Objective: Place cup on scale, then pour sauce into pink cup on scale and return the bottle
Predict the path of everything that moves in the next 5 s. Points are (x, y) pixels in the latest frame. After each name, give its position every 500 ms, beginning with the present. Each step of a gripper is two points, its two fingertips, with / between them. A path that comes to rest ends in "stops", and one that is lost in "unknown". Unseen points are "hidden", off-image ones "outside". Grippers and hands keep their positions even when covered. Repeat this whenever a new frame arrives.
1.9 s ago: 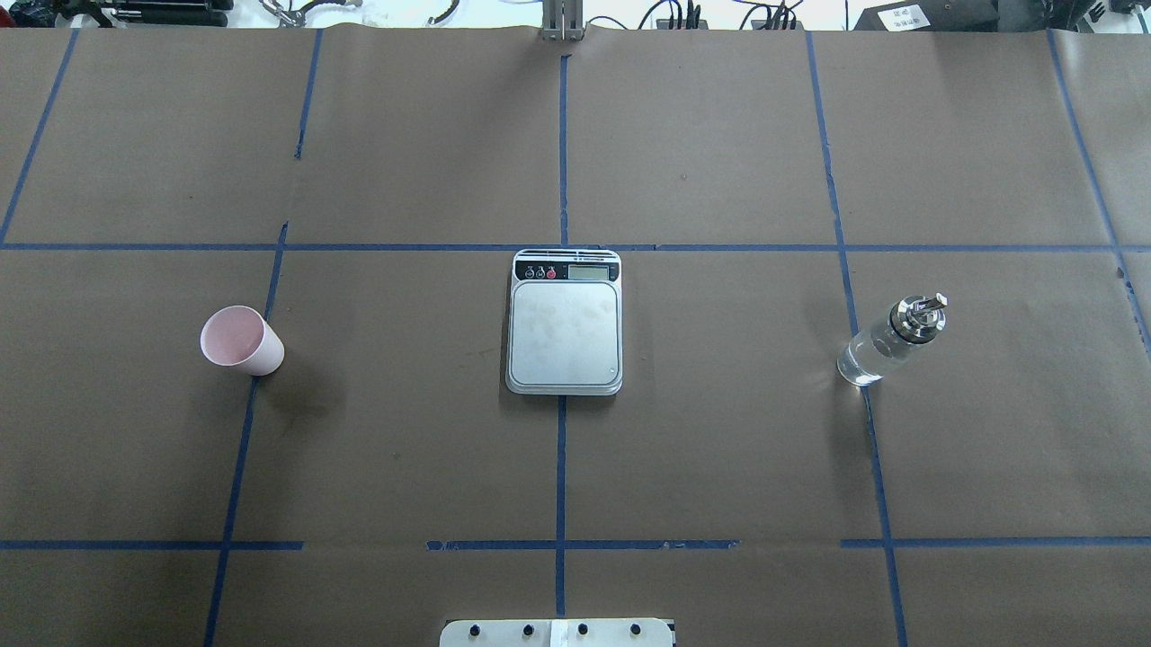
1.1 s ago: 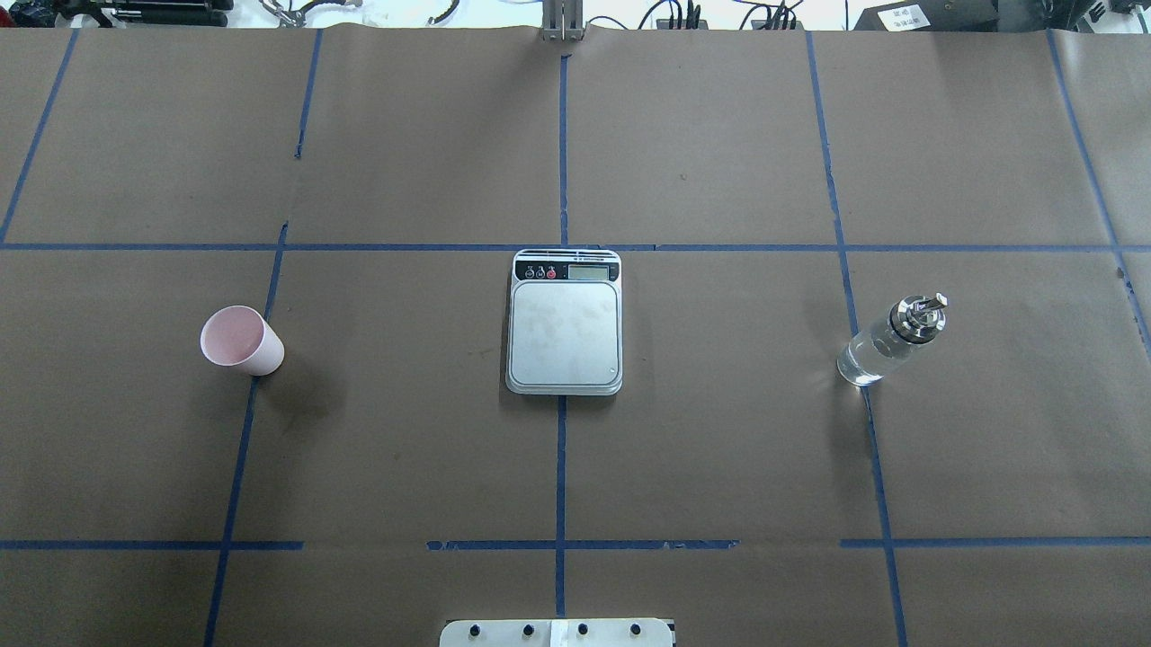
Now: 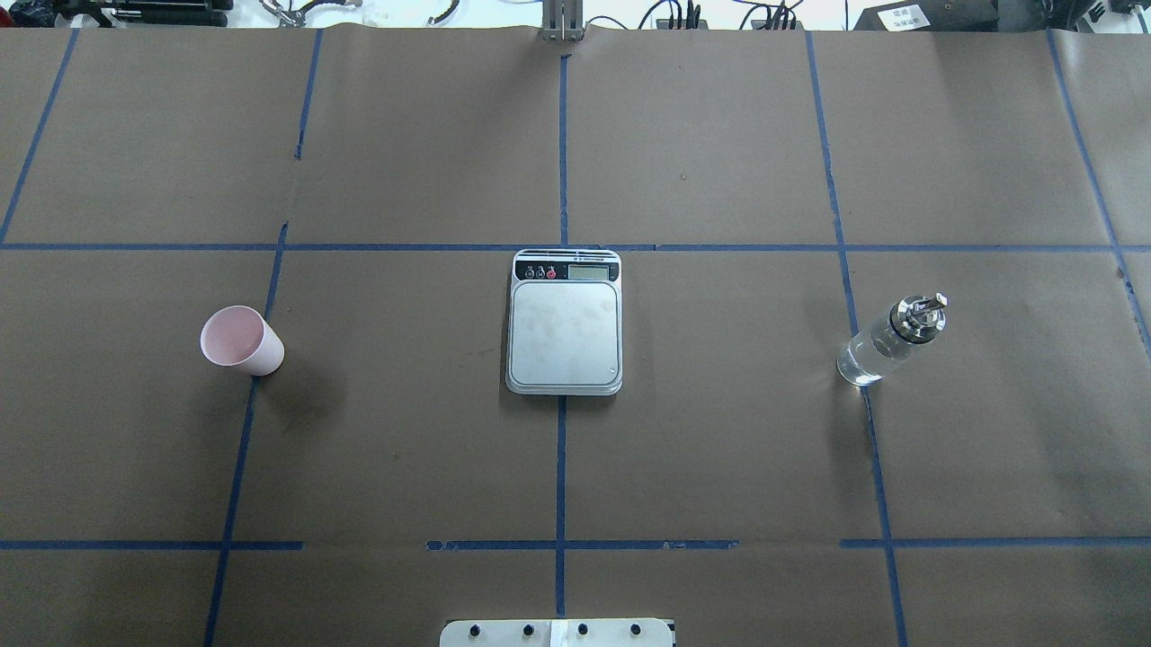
pink cup: (241, 340) (241, 340) (241, 340) (241, 340) (241, 340) (241, 340) (242, 340) (255, 334) (355, 271) (507, 266) (562, 279)
left gripper: outside outside outside (169, 284)/(153, 288) (192, 310)/(177, 314) (214, 331)/(199, 334) (217, 334)/(208, 336) (227, 328)/(219, 330) (340, 260)/(331, 264) (509, 250)/(498, 253) (575, 265)/(564, 268)

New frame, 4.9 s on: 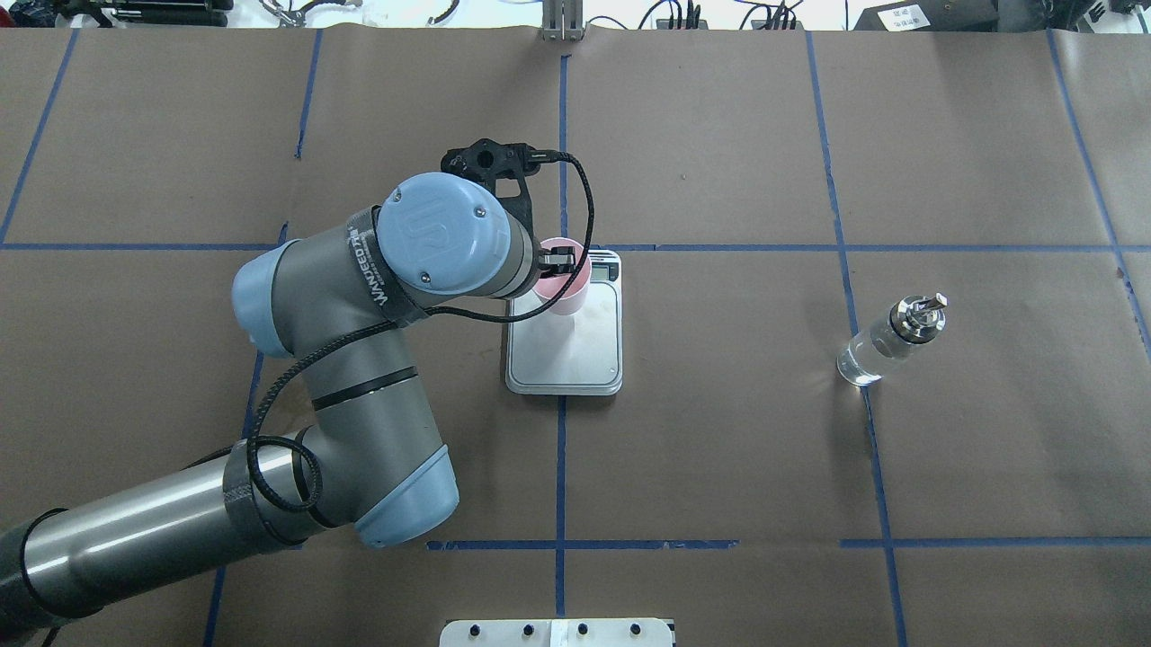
pink cup: (561, 275) (564, 290) (563, 296) stops
left gripper: (572, 261)/(561, 264) (582, 275)/(571, 279) (583, 282)/(571, 285) (584, 287)/(570, 291) (530, 271)/(512, 275) (307, 187)/(293, 194) (589, 238)/(585, 237) (870, 289)/(877, 280) (911, 331)/(915, 342) (877, 370)/(889, 351) (870, 374)/(889, 349)

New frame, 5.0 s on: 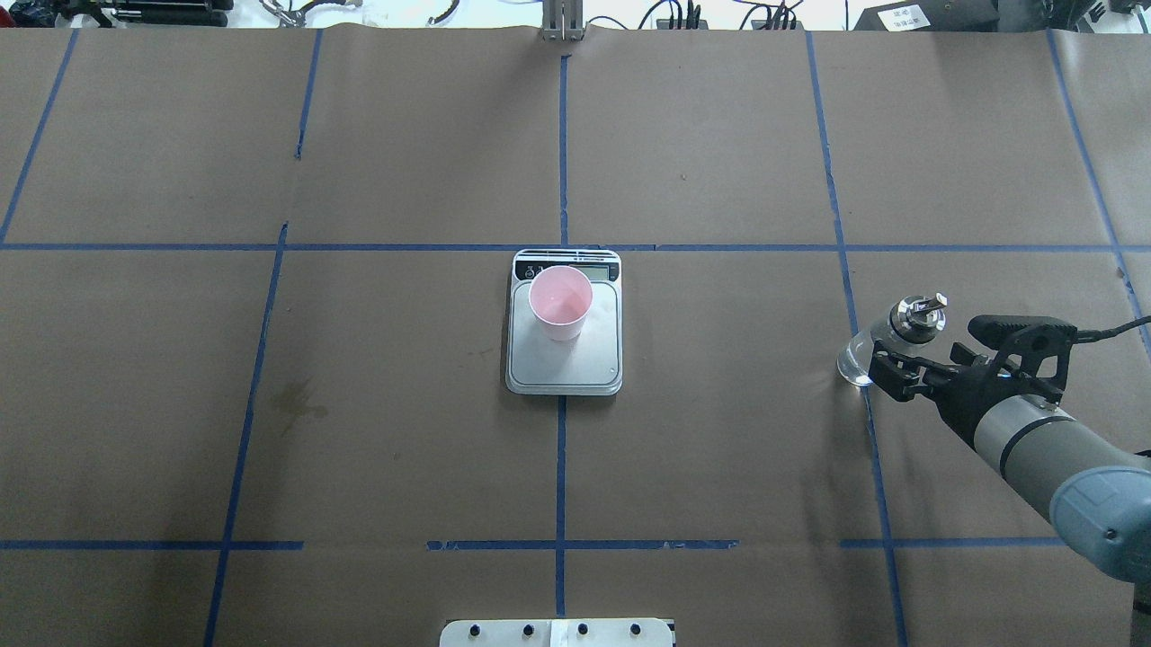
clear glass bottle with metal spout: (890, 341) (890, 341) (890, 339) (889, 336) (890, 324) (869, 291) (840, 262) (807, 243) (742, 232) (724, 240) (713, 240)
left gripper: (870, 374)/(888, 349) (856, 364)/(893, 337) (856, 353)/(898, 332) (858, 341)/(903, 328) (860, 326)/(907, 316) (836, 298)/(888, 286) (806, 271)/(863, 260) (778, 250)/(832, 235) (725, 244)/(759, 206) (709, 255)/(721, 213) (694, 259)/(702, 214)

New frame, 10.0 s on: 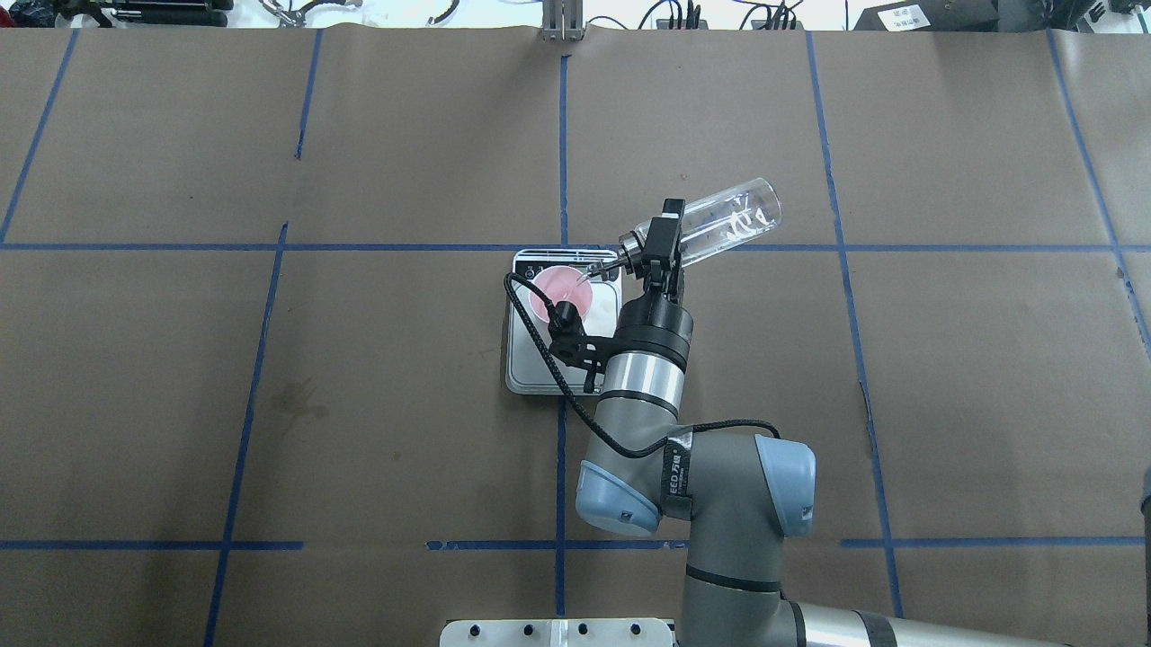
clear glass bottle with metal spout: (700, 226) (698, 225) (697, 224) (695, 222) (692, 222) (687, 224) (668, 234) (683, 244) (690, 245) (732, 259) (793, 280)
left gripper: (667, 261)/(674, 208) (666, 260)/(673, 207) (665, 258)/(673, 206) (664, 255)/(673, 204) (664, 253)/(672, 203) (664, 252)/(671, 202) (657, 253)/(669, 206) (665, 256)/(700, 221) (665, 249)/(714, 232) (705, 259)/(758, 251) (766, 277)/(817, 273)

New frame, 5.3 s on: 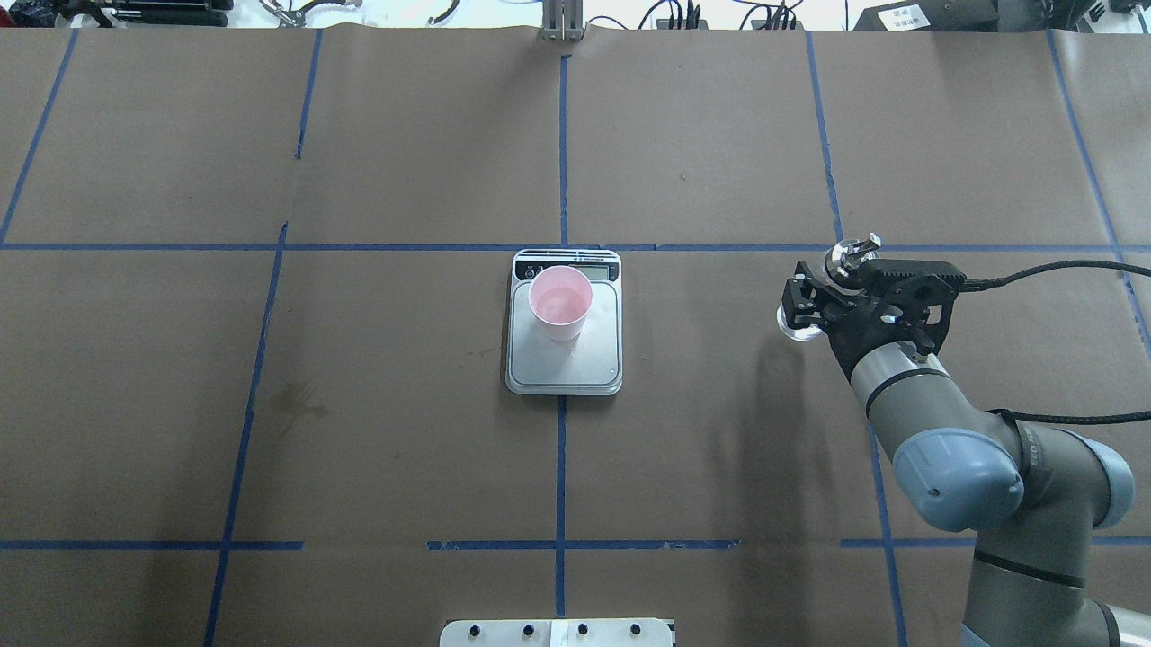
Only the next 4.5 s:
clear glass bottle with metal spout: (825, 291) (840, 295) (844, 298) (848, 301) (852, 302) stops
left gripper: (798, 288)/(849, 286) (813, 292)/(862, 290) (817, 295)/(865, 293) (821, 297)/(869, 295) (824, 298)/(872, 297) (821, 298)/(875, 298) (812, 298)/(884, 303) (811, 298)/(885, 304) (811, 305)/(883, 310) (810, 319)/(881, 323)

